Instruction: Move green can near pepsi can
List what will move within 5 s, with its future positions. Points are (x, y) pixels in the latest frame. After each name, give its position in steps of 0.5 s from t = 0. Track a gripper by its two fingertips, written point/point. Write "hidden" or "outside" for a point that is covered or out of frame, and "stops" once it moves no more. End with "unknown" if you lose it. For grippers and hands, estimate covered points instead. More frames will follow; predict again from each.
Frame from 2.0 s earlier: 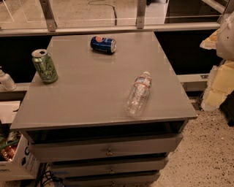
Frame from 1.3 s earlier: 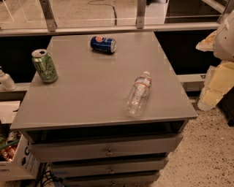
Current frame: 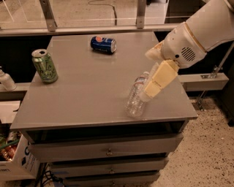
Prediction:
robot gripper: (143, 98)/(146, 55) (128, 97)/(134, 55) (118, 97)/(127, 56) (110, 96)/(122, 58) (102, 95)/(118, 60) (98, 93)/(114, 58) (86, 89)/(104, 53) (69, 87)/(88, 54) (56, 86)/(75, 54) (45, 84)/(65, 54) (36, 80)/(54, 54)

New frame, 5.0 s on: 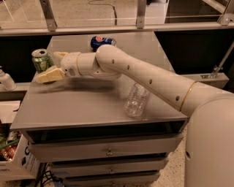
green can: (45, 66) (44, 65) (50, 62) (62, 56) (80, 51) (96, 50) (105, 51) (112, 44) (116, 41) (119, 42) (122, 43)
robot gripper: (36, 80)/(54, 54) (35, 70)/(46, 56) (40, 66)/(51, 53) (53, 60)/(63, 47) (72, 55)/(82, 43) (88, 53)/(98, 42) (97, 54)/(106, 43) (104, 46)/(113, 37) (108, 44)/(118, 35) (111, 45)/(121, 35) (114, 45)/(124, 36)

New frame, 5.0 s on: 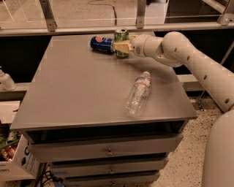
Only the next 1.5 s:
robot gripper: (114, 45)/(124, 36) (115, 46)/(124, 37) (116, 50)/(130, 37) (116, 55)/(138, 38)

